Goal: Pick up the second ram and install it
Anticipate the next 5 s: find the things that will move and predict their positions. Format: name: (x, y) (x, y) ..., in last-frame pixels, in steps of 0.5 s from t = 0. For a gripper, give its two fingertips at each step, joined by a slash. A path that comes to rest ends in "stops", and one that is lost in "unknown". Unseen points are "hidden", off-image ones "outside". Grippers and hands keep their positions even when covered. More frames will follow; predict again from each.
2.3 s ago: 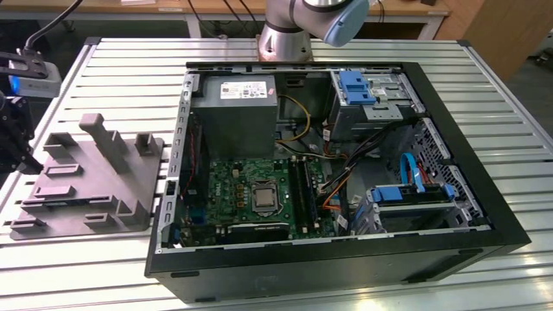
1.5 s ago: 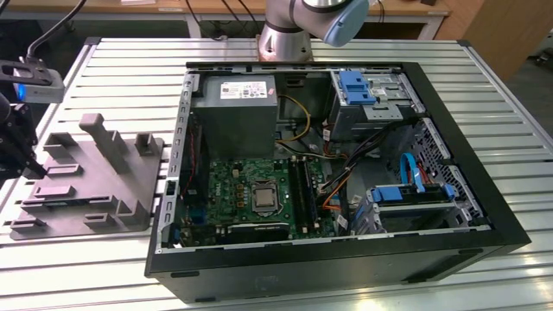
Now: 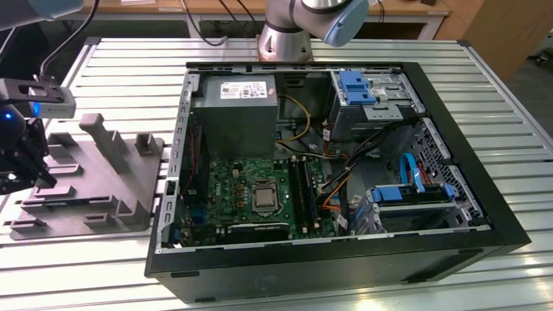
gripper: (55, 193)/(55, 193) (58, 196)/(58, 196) (60, 196)/(60, 196) (60, 197)/(60, 197) (61, 199)/(61, 199) (63, 201)/(62, 201) (64, 203)/(64, 203) (66, 204)/(66, 204) (66, 204)/(66, 204) (67, 200)/(64, 209) (68, 198)/(64, 212)

